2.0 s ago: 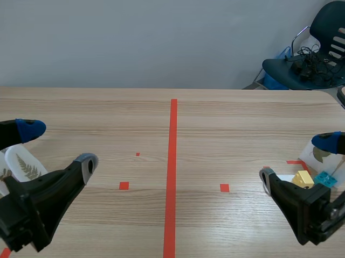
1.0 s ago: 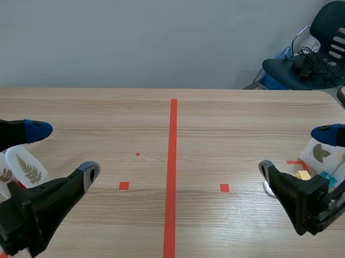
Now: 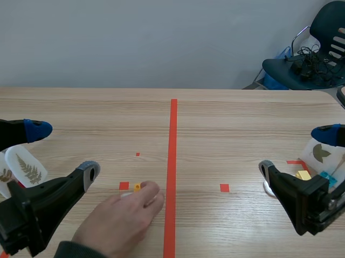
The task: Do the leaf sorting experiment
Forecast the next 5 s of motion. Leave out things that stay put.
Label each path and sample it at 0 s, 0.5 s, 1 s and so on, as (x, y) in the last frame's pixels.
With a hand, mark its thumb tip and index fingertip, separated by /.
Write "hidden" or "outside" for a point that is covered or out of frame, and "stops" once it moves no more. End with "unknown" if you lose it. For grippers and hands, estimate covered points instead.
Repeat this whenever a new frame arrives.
white tile with dense fern leaf: (133, 203) (150, 185) (161, 175) (164, 175) (167, 178) (139, 179) (64, 174) (41, 185) (39, 188) (39, 188) hidden
human hand: (117, 196)/(147, 183) outside outside outside outside outside outside outside outside (145, 196)/(197, 191) (142, 200)/(193, 206)
robot's left gripper: (66, 147) (68, 154) (105, 197) (159, 189) (177, 174) (170, 170) (68, 161) (36, 173) (25, 159) (52, 88) (79, 130)

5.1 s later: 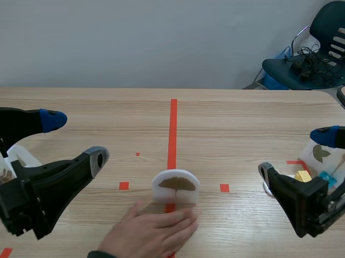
white tile with ginkgo leaf: (176, 188) (176, 188) (176, 188) (176, 193) (184, 176) (253, 159) (282, 180) (292, 186) (302, 189) stops
white tile with maple leaf: hidden hidden hidden hidden hidden hidden hidden hidden hidden (100, 253) (160, 180)
white tile with yellow brick: (288, 186) (288, 186) (288, 186) (288, 186) (288, 186) hidden (288, 186) (299, 186) (305, 185) stops
human hand: (141, 201)/(192, 211) outside outside outside outside outside outside outside outside (71, 257)/(128, 242) (146, 186)/(178, 181)
robot's right gripper: (288, 148) (248, 165) (195, 190) (171, 200) (173, 186) (256, 159) (286, 180) (296, 184) (308, 184) (323, 122) (297, 98)

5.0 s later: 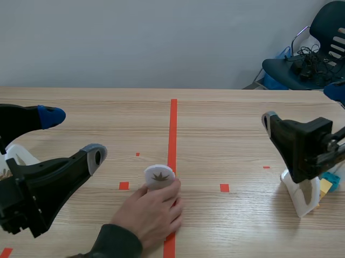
white tile with ginkgo leaf: (302, 189) (302, 189) (302, 189) (302, 189) (302, 189) (302, 189) (302, 189) (302, 189) (307, 190) (315, 192) (324, 195)
white tile with maple leaf: (160, 180) (164, 172) (164, 172) (164, 172) (162, 174) (159, 177) (165, 168) (215, 166) (261, 175) (277, 180) (288, 183)
human hand: (146, 186)/(178, 181) (136, 196)/(179, 189) outside outside outside outside outside outside outside outside outside
robot's left gripper: (76, 131) (76, 131) (75, 133) (62, 129) stops
robot's right gripper: (297, 98) (294, 116) (293, 117) (235, 142) (171, 164) (155, 175) (160, 175) (213, 158) (263, 166) (293, 179) (307, 169)

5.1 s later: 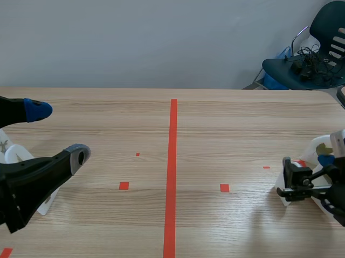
white tile with dense fern leaf: (39, 188) (39, 188) (39, 188) (39, 188) (39, 188) (39, 188) (39, 188) (39, 188) (39, 188) (39, 188) (17, 184)
white tile with lobed leaf sprig: hidden hidden (169, 171) (174, 169) (174, 169) (174, 169) (174, 169) (171, 165) (122, 172) (62, 182) (37, 183)
human hand: outside outside (151, 175)/(189, 169) (145, 177)/(199, 174) outside outside outside outside outside outside outside
robot's left gripper: (62, 128) (62, 126) (62, 126) (65, 128) (129, 174) (166, 162) (180, 164) (175, 164) (113, 150) (59, 173) (33, 174)
robot's right gripper: (307, 157) (292, 87) (275, 109) (276, 112) (276, 113) (277, 113) (277, 116) stops

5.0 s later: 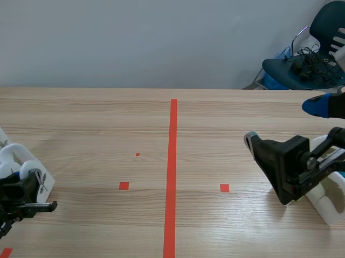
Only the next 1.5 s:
robot's left gripper: (33, 174) (32, 175) (17, 138) (67, 114)

